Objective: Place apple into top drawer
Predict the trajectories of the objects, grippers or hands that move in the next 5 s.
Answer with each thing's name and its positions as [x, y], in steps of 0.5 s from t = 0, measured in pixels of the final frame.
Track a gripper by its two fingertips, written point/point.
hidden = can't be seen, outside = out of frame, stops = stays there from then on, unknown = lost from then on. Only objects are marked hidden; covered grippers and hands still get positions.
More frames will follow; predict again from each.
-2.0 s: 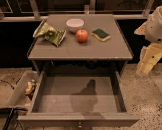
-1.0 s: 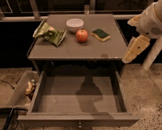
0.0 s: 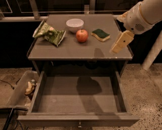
red apple: [82, 36] [82, 36] [82, 36] [82, 36] [82, 36] [82, 36] [82, 36] [83, 33] [83, 32] [84, 32] [87, 31]
robot gripper with yellow fingers: [112, 52]/[117, 18] [103, 47]/[109, 16] [97, 42]/[106, 15] [93, 39]/[103, 15] [87, 38]/[99, 17] [83, 38]/[94, 20] [81, 39]/[91, 23] [81, 37]/[87, 27] [81, 36]/[86, 28] [82, 36]/[87, 27] [86, 35]/[90, 26]

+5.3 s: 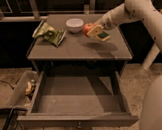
red apple: [89, 30] [96, 37] [104, 43] [102, 47] [100, 58] [98, 71] [96, 77] [94, 80] [92, 81] [90, 84] [88, 86]
robot gripper with yellow fingers: [88, 35]/[92, 25] [96, 42]/[99, 31] [103, 50]/[107, 36] [101, 54]/[105, 39] [99, 65]/[103, 50] [97, 79]/[102, 64] [94, 84]/[99, 71] [93, 86]/[98, 74] [91, 87]/[96, 76] [89, 89]/[94, 79] [87, 92]/[92, 81]

